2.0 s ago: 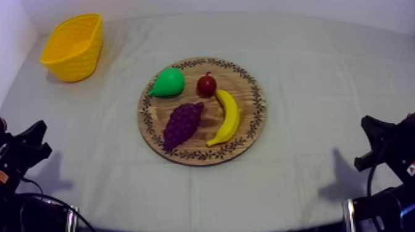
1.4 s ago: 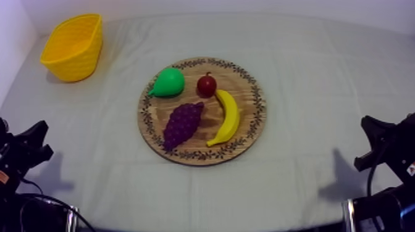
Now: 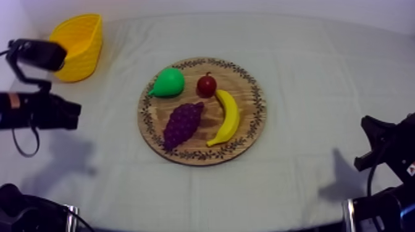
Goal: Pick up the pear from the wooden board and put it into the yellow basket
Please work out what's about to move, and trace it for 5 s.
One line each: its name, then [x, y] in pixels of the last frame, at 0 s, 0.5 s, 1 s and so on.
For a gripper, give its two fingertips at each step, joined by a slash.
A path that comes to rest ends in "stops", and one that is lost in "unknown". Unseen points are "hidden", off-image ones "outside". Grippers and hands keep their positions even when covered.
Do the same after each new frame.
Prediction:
robot's left gripper: [79, 112]/[79, 112] [103, 73]/[103, 73] [126, 61]/[126, 61] [152, 55]/[152, 55] [155, 57]/[155, 57] [161, 51]/[161, 54] [155, 46]/[163, 63] [151, 55]/[162, 79] [156, 64]/[171, 92] [161, 69]/[176, 95] [164, 76]/[179, 99]

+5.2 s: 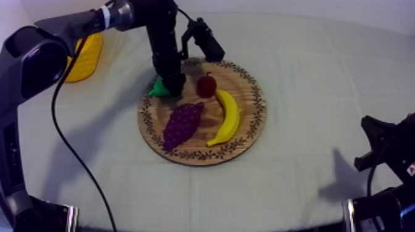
green toy pear: [169, 84] [167, 85] [174, 53] [171, 34] [136, 16] [88, 20] [49, 23] [55, 26] [67, 36] [76, 43] [84, 43]
robot's left gripper: [165, 80]/[177, 98] [166, 81]/[177, 98] [169, 49]/[183, 69] [165, 32]/[180, 52] [129, 15]/[145, 30] [72, 18]/[90, 24] [39, 25]/[59, 23] [49, 29]/[69, 26] [63, 42]/[81, 40] [60, 48]/[83, 44] [54, 43]/[82, 38]

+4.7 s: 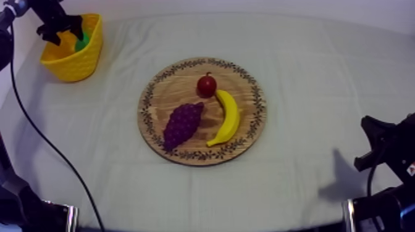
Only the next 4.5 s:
robot's left gripper: [58, 46]/[83, 42] [52, 39]/[81, 34] [42, 27]/[73, 21] [31, 20]/[55, 15] [22, 32]/[38, 30] [14, 59]/[22, 60] [16, 94]/[18, 94] [29, 119]/[30, 119] [37, 129]/[37, 129] unknown

